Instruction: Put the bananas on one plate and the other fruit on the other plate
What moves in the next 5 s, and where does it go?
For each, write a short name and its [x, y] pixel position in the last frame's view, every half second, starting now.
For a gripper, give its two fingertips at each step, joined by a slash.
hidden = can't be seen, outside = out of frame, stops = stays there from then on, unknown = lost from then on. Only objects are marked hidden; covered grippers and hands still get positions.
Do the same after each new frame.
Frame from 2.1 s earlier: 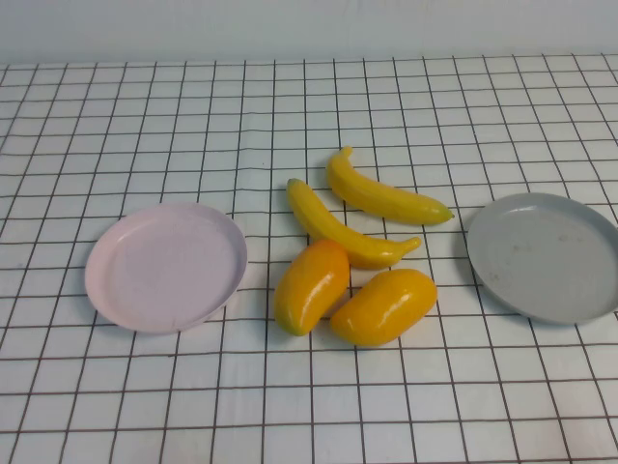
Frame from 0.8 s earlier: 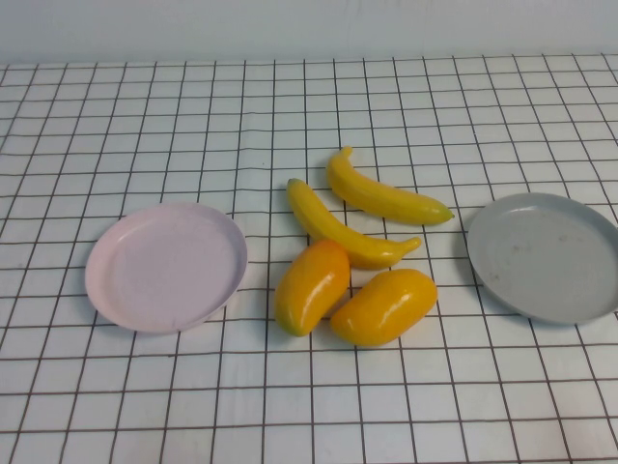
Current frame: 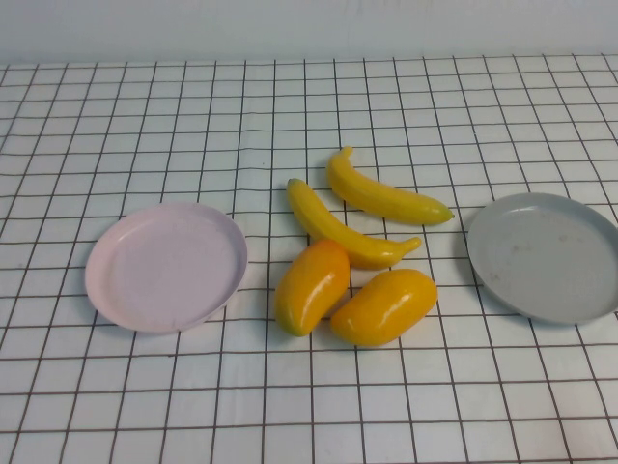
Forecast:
orange mango with green tip: [312, 287] [312, 287] [312, 287] [312, 287] [312, 287] [305, 282] [269, 246] [199, 210] [127, 241] [130, 242] [135, 244]
robot's left gripper: outside outside outside [80, 287]/[80, 287] [240, 238]/[290, 276] [282, 260]/[326, 295] [282, 259]/[317, 288] [147, 196]/[192, 222] [113, 230]/[161, 250] stops

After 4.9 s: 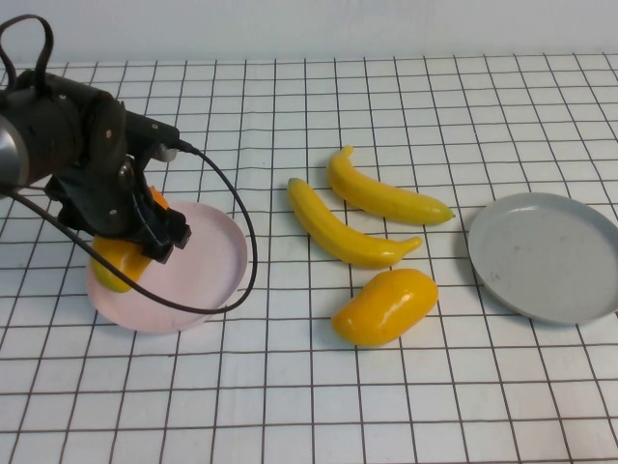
orange mango with green tip: [129, 241] [151, 252] [153, 263] [158, 262] hidden [156, 262] [146, 260] [141, 257] [143, 253] [150, 252] [154, 252]
yellow-orange mango: [384, 307] [384, 307] [384, 307] [385, 309] [385, 306] [349, 275] [259, 261] [208, 257] [213, 264] stops
robot's left gripper: [113, 237]/[162, 256] [122, 250]/[176, 272] [207, 207]/[257, 242] [354, 276]/[385, 331] [373, 299]/[402, 343] [312, 242]/[347, 276] [203, 246]/[240, 270] [181, 218]/[230, 249] [155, 199]/[158, 201] [71, 311]/[71, 311] outside

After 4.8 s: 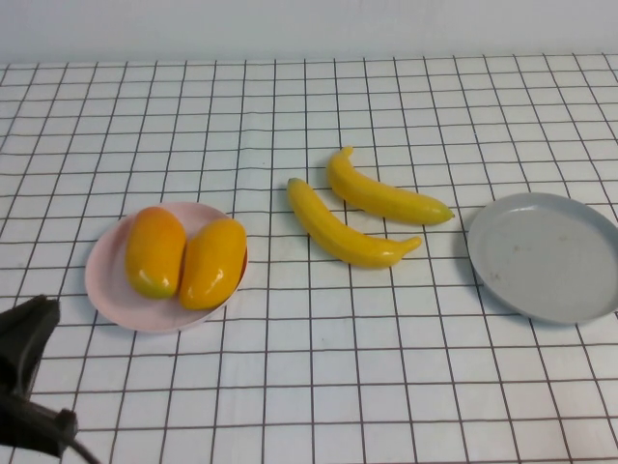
yellow banana: [345, 234] [345, 234] [345, 234] [345, 234] [345, 234] [345, 234] [345, 234] [345, 234] [345, 234] [344, 223] [482, 216]
robot's left gripper: [53, 312]/[53, 312] outside outside stops
robot's right gripper: outside outside outside outside outside outside outside [520, 226]/[520, 226] [374, 252]/[394, 213] [337, 259]/[353, 233] [432, 194]/[453, 179]

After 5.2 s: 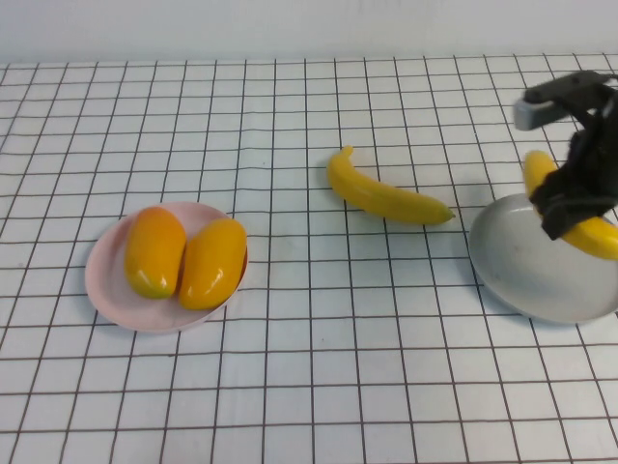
yellow banana: [575, 216] [573, 241] [567, 243] stops
yellow banana: [381, 195] [381, 195] [381, 195] [394, 180] [410, 160] [519, 230] [525, 256] [532, 261] [538, 262] stops
robot's right gripper: [549, 234]/[575, 224] [547, 252]/[580, 243] [471, 170]/[501, 145] [385, 229]/[405, 201] [393, 196]/[411, 183] [521, 275]/[550, 265] [509, 293]/[559, 280] outside outside outside outside

